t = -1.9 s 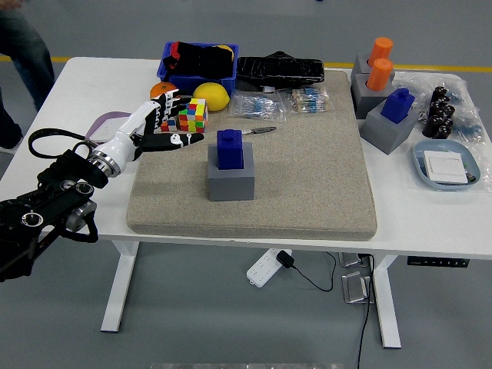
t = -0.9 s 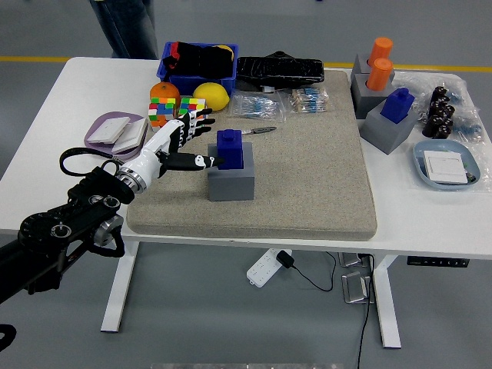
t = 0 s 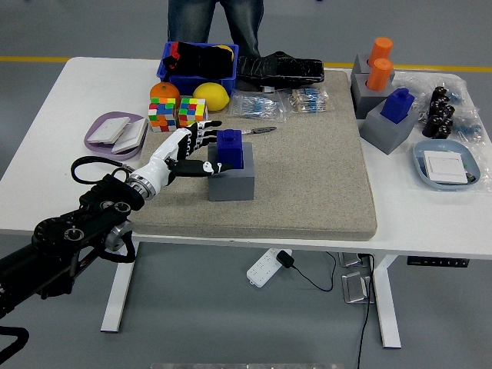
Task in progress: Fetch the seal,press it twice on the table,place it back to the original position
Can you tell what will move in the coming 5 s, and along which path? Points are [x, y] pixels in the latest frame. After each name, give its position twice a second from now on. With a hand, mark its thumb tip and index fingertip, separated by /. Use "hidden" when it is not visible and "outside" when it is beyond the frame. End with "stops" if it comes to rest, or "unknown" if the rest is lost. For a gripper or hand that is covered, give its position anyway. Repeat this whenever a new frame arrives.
blue seal: [230, 152] [230, 152] [230, 152] [229, 150] [226, 145] [223, 134] [194, 120] [167, 141] [163, 163] [161, 168] [174, 139]
black and white robot hand: [231, 167]/[220, 123] [231, 165]/[222, 125] [231, 162]/[224, 126] [229, 158]/[222, 127] [226, 153]/[216, 125] [223, 141]/[211, 112] [194, 129]/[183, 98] [168, 148]/[156, 120] [165, 170]/[152, 144] [164, 177]/[150, 151] [176, 150]/[162, 122]

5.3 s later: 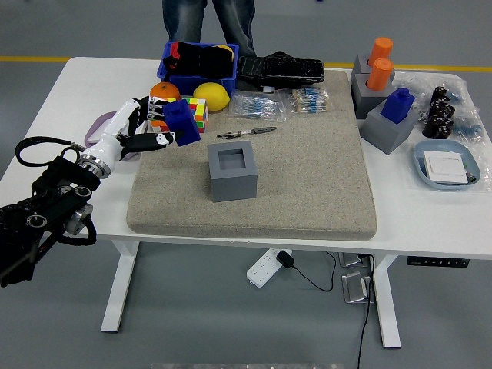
blue seal: [181, 122] [216, 133] [230, 145] [230, 149] [230, 150] stops
black and white robot hand: [183, 135]/[169, 104] [216, 144]/[207, 111] [228, 155]/[222, 123] [229, 159]/[222, 127] [230, 160]/[221, 128] [232, 160]/[223, 128] [230, 163]/[222, 132] [229, 166]/[223, 127] [230, 167]/[222, 122] [231, 159]/[221, 118] [230, 145]/[218, 109]

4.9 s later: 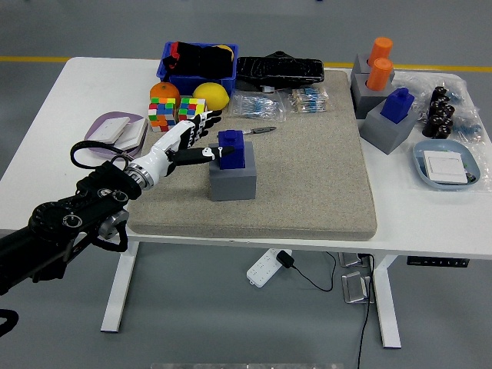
black and white robot hand: [232, 149]/[221, 112] [224, 131]/[210, 95] [178, 103]/[158, 71] [145, 90]/[121, 59] [136, 85]/[113, 56] [136, 85]/[114, 56] [137, 86]/[115, 57] [136, 83]/[114, 54] [135, 81]/[113, 52] stops

